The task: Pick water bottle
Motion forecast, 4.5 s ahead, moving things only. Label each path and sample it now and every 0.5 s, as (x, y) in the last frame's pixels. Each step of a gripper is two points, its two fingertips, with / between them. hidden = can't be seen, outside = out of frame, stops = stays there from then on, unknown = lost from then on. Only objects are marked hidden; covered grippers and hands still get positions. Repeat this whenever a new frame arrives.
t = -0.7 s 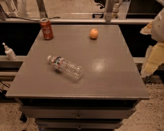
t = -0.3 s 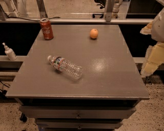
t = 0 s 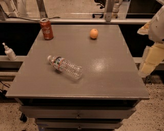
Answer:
clear plastic water bottle: (66, 67) (66, 67) (66, 67) (66, 67) (66, 67) (66, 67) (66, 67) (66, 67) (66, 65) (68, 61)
robot gripper: (140, 76)/(138, 32) (115, 77)/(116, 35) (93, 79)/(97, 39) (72, 81)/(79, 44) (58, 82)/(68, 49) (56, 82)/(66, 52) (56, 82)/(66, 55) (58, 79)/(66, 58) (62, 72)/(66, 62) (64, 68)/(68, 58)

